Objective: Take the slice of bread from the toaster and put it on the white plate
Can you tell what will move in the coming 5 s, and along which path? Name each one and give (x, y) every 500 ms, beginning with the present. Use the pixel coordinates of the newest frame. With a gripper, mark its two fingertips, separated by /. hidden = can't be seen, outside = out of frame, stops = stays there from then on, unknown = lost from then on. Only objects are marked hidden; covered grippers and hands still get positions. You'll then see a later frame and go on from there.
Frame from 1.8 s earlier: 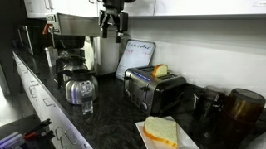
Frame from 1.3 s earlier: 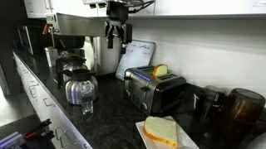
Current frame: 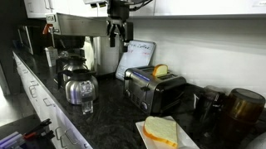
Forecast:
gripper: (126, 52)/(114, 48) (130, 59)/(120, 55) (133, 61)/(124, 58) (135, 59)/(125, 56) (139, 63)/(128, 59) (139, 63)/(129, 60) (142, 66)/(131, 62) (152, 73)/(140, 69) (155, 69)/(143, 66) (155, 68)/(143, 65) (158, 69)/(146, 66)

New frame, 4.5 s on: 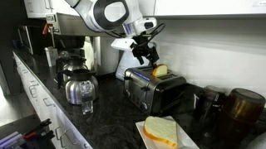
slice of bread: (160, 78) (160, 78) (160, 78) (160, 78) (160, 78) (160, 75) (159, 73) (159, 62) (157, 55) (159, 60) (144, 73)
gripper: (155, 68)/(143, 64) (159, 69)/(147, 66) (163, 70)/(150, 67) (161, 72)/(153, 69) (159, 70)/(156, 69) (159, 66)/(158, 65) (158, 65)/(157, 65) (157, 54)/(155, 54) (154, 44)/(152, 44) (155, 49)/(153, 49) (136, 52)/(135, 52)

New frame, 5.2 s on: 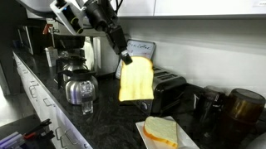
slice of bread: (137, 79) (130, 99) (130, 99) (141, 101) (162, 103) (174, 108) (177, 111) (174, 122) (175, 123) (178, 122) (179, 124)
gripper: (130, 63)/(129, 63) (124, 80)/(124, 80) (125, 80)/(124, 80) (132, 80)/(131, 81) (152, 82)/(150, 84) (162, 91)/(160, 93) (164, 95)/(163, 96) (161, 106)/(159, 107) (164, 109)/(162, 110) (167, 107)/(165, 108) (168, 109)/(166, 110)

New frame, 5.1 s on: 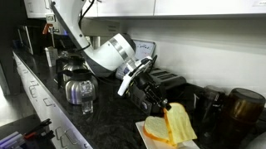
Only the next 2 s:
slice of bread: (179, 124) (177, 134) stops
gripper: (168, 109)/(166, 110) (169, 108)/(162, 111) (166, 100)/(154, 105) (150, 81)/(140, 86) (139, 73)/(130, 77)

